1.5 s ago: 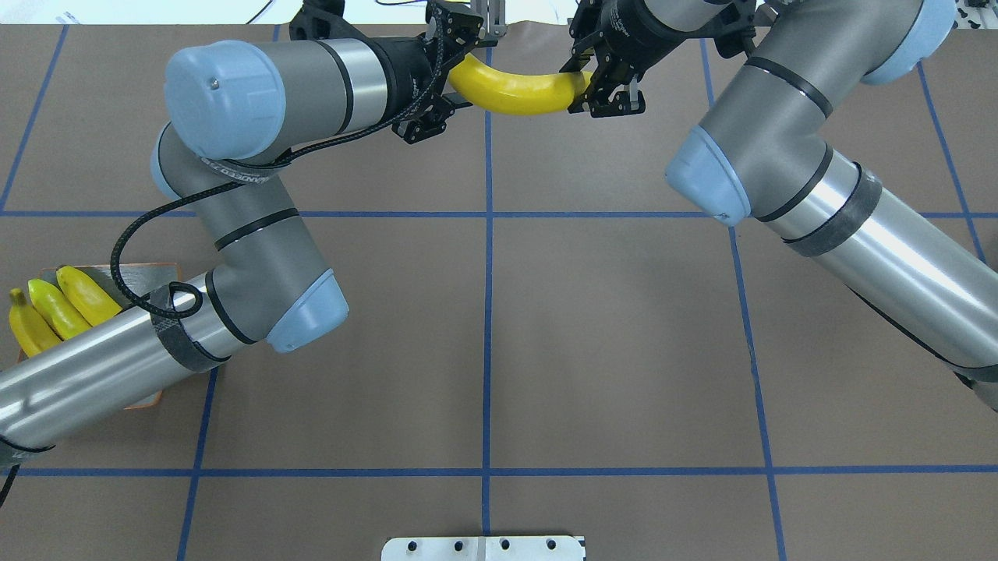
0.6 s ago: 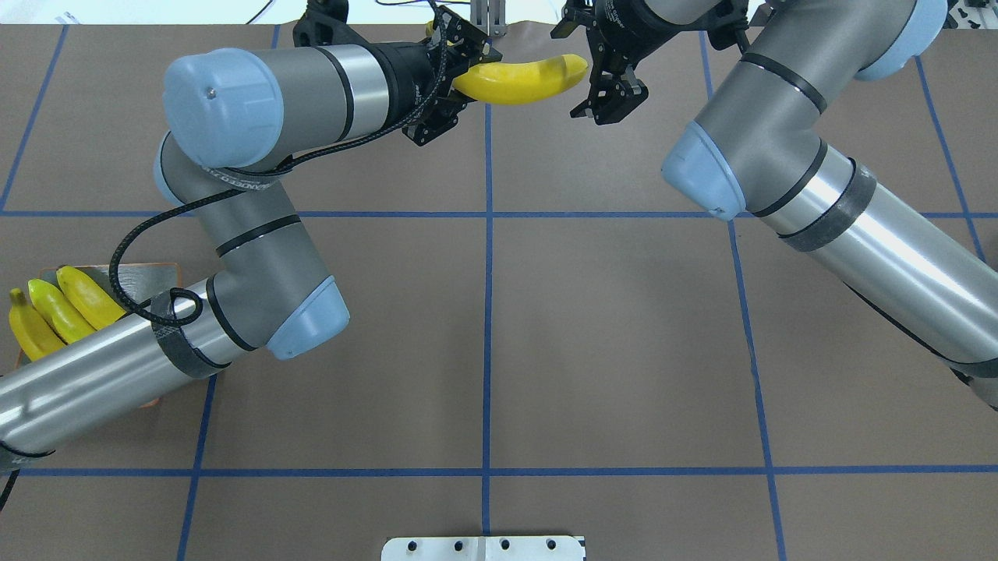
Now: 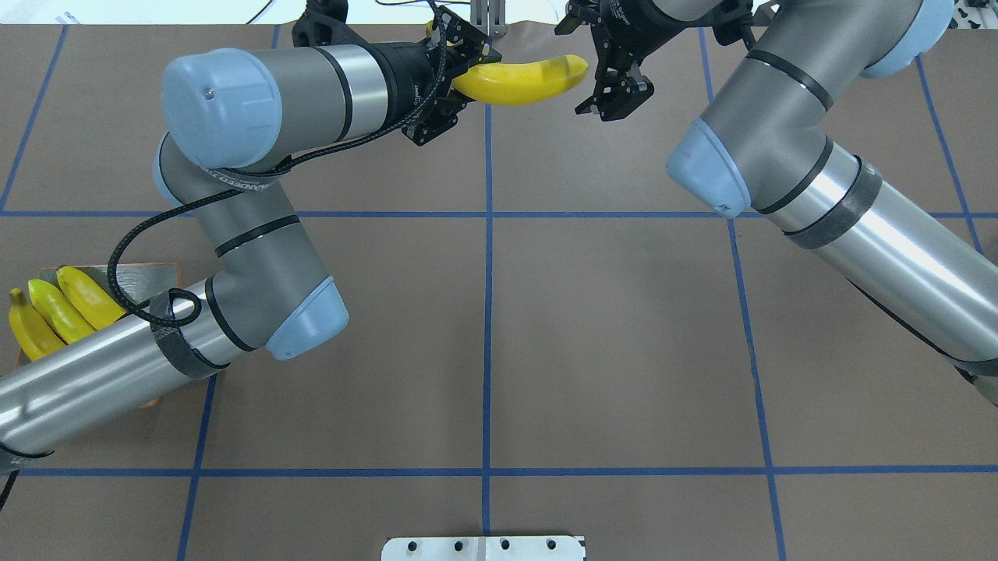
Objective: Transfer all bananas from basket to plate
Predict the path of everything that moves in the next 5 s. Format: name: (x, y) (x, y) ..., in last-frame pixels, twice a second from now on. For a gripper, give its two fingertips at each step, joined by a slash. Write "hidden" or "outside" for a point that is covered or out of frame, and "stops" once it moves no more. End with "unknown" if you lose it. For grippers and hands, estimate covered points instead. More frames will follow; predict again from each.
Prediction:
long yellow banana: (518, 81) (403, 138) (288, 194) (171, 241) (46, 255) (39, 279) (48, 304) (57, 326) (63, 329) (73, 335) (82, 333)
yellow banana: (58, 354) (58, 354) (58, 354) (58, 354) (58, 354) (58, 354) (58, 354) (57, 354) (52, 358) (35, 368) (40, 358)
robot's left gripper: (472, 92)/(485, 60) (368, 141)/(381, 113) (213, 217)/(225, 196) (66, 237)/(75, 217) outside outside outside/(7, 297) (15, 318)/(24, 302) (26, 323)/(35, 307) (37, 332)/(47, 315) (28, 347)/(46, 317)
robot's right gripper: (577, 33)/(596, 105) (640, 37)/(664, 106) (689, 55)/(721, 116) (742, 69)/(784, 120) (760, 66)/(802, 116) (761, 66)/(803, 117) (761, 67)/(803, 118) (760, 67)/(801, 118) (752, 72)/(793, 123) (748, 77)/(789, 128) (745, 78)/(787, 129)

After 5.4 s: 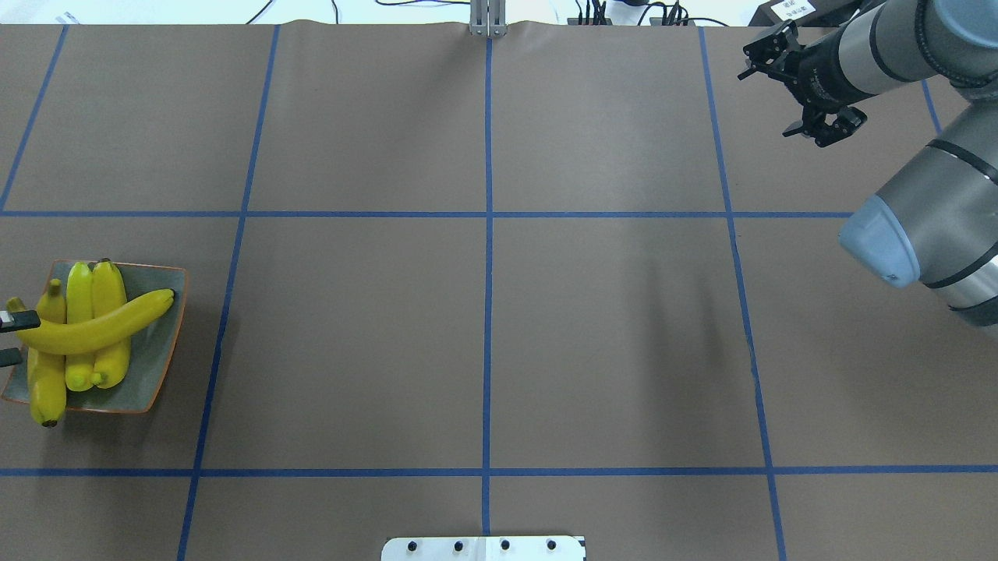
robot's left gripper: (21, 352)/(38, 319) outside outside outside outside outside outside outside outside outside outside
robot's right gripper: (743, 79)/(785, 131) (759, 93)/(802, 142) (834, 112)/(890, 145) (948, 157)/outside outside outside outside outside outside outside outside

